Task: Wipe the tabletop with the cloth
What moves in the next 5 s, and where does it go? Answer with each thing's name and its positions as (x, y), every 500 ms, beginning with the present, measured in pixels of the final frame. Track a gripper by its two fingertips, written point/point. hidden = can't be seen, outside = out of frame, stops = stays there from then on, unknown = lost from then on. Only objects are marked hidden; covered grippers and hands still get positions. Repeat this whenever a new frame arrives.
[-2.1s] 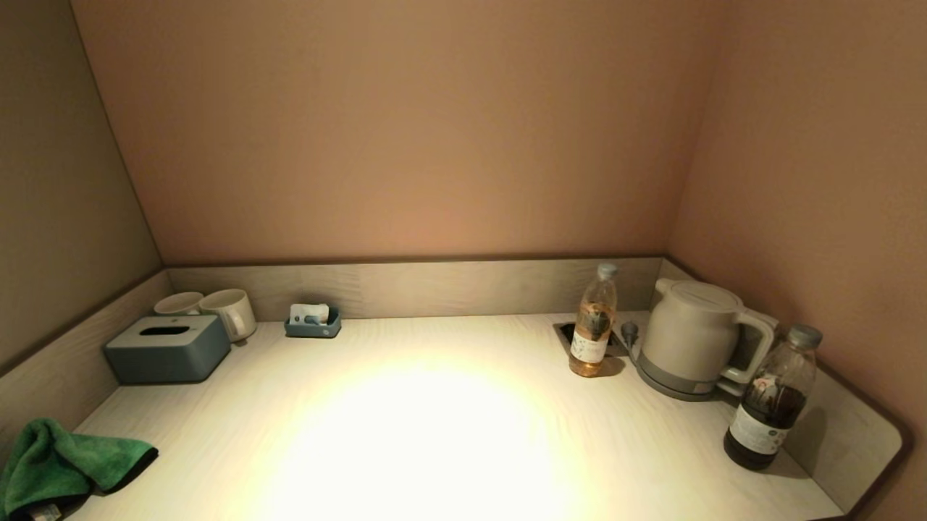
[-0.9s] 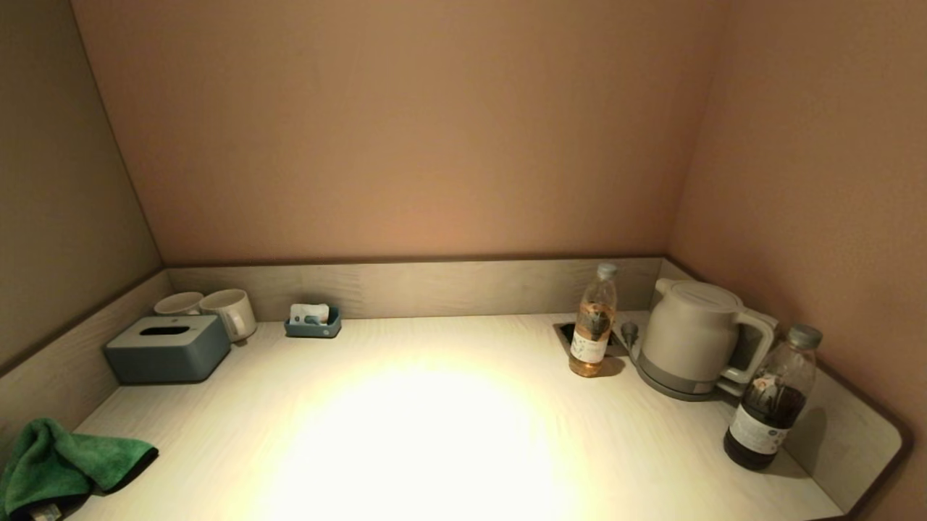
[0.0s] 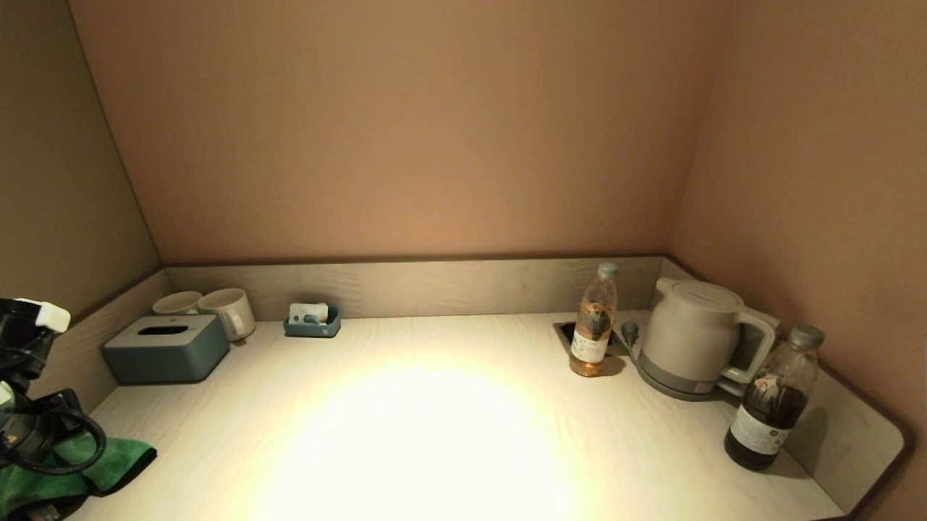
green cloth: (67, 467) (67, 467) (67, 467) (67, 467) (67, 467) (67, 467) (67, 467) (67, 467) (67, 467) (70, 463) (127, 402)
robot's left gripper: (86, 428)/(89, 426) (93, 455)/(96, 454) (91, 446)/(107, 438) (52, 443)/(117, 410) (35, 453)/(115, 411) (46, 464)/(128, 419) (45, 452)/(130, 406) (68, 435)/(109, 413) (94, 444)/(98, 442) (95, 433)/(98, 431) (136, 350)/(140, 348)

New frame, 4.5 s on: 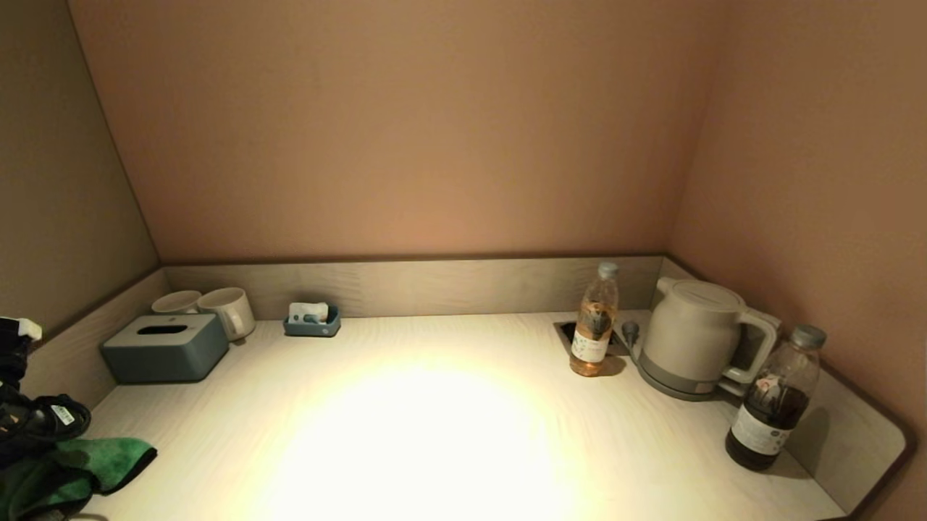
green cloth: (67, 467) (123, 407) (200, 361) (306, 373) (361, 409) (404, 440) (442, 467) (440, 469) (426, 462) (421, 463) (438, 479)
robot's left gripper: (94, 436)/(98, 434) (131, 355)/(135, 353) (235, 287)/(239, 286) (342, 315)/(345, 315) (417, 361)/(420, 361) (484, 388)/(487, 389) (477, 420)/(479, 422) (464, 439)/(466, 441) (443, 432)/(446, 433) (425, 446)/(427, 447) (465, 474)/(468, 476)

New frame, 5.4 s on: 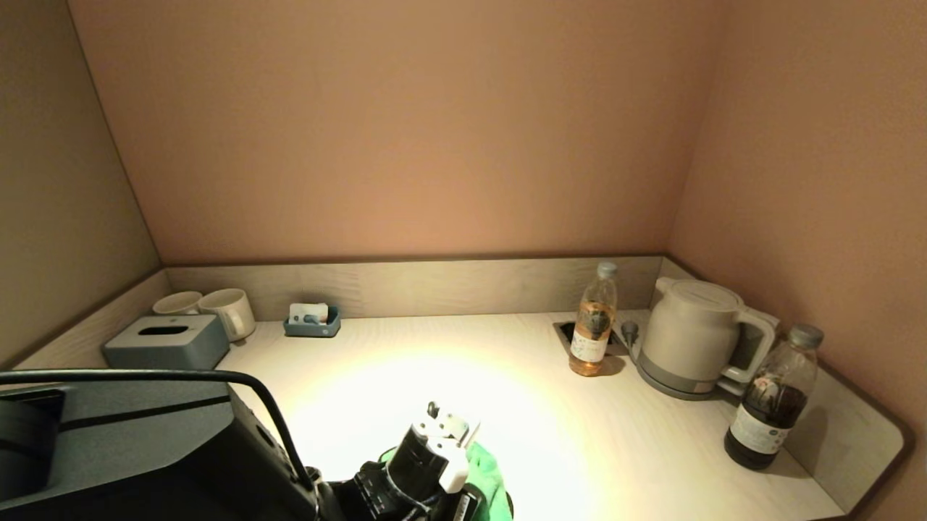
green cloth: (453, 488) (462, 457) (419, 431) (402, 459) (431, 486) (459, 468) (437, 428) (403, 433) (400, 447) (368, 436) (258, 360)
robot's left gripper: (494, 448)/(496, 450) (491, 414)/(493, 416) (435, 404)/(437, 405) (423, 437)/(425, 438) (479, 453)/(482, 455) (508, 417)/(511, 418) (452, 386)/(454, 387) (403, 408)/(405, 409) (416, 426)/(418, 428) (395, 380)/(398, 381) (285, 306)/(288, 307)

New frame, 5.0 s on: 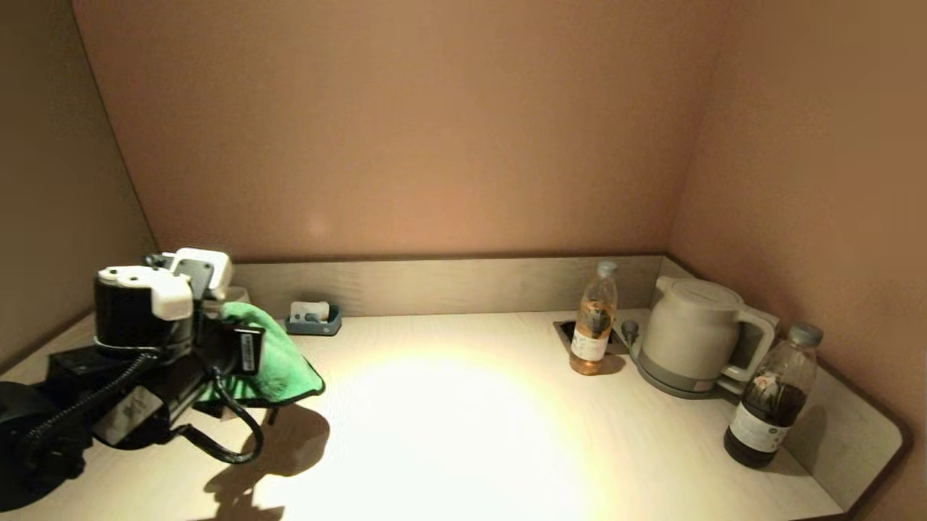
green cloth: (258, 360) (111, 352) (94, 379) (87, 408) (81, 432) (79, 438) (77, 445) (76, 450) (76, 455) stops
robot's left gripper: (285, 306)/(288, 307) (140, 293)/(143, 293) (91, 320)/(94, 319) (96, 339)/(99, 338) (107, 360)/(111, 360) (84, 369)/(88, 368) (67, 378)/(98, 370) (41, 379)/(115, 360) (28, 358)/(110, 337) (99, 317)/(103, 317) (121, 298)/(124, 298)

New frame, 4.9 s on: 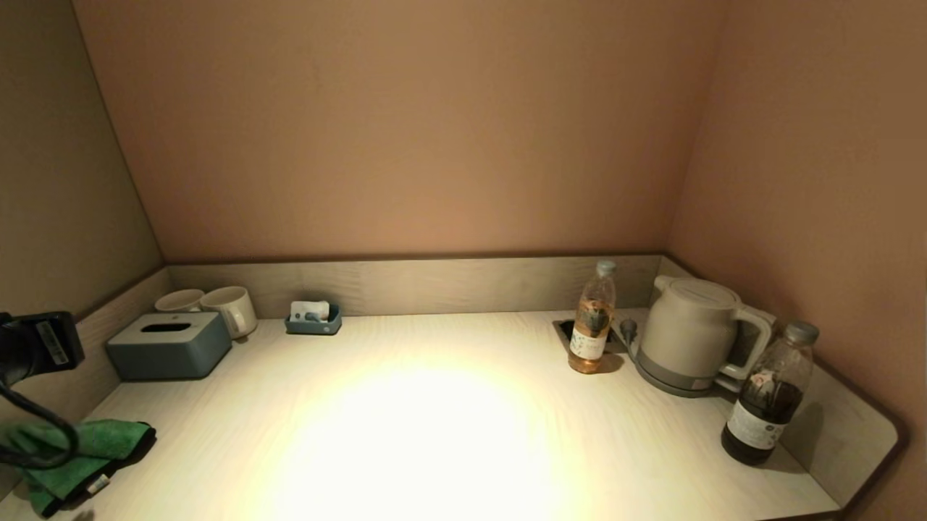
robot's left gripper: (120, 300)/(123, 300) (111, 303)/(114, 303) (73, 343)/(77, 344) (41, 388)/(45, 388) (1, 442)/(4, 443) outside outside outside outside outside outside

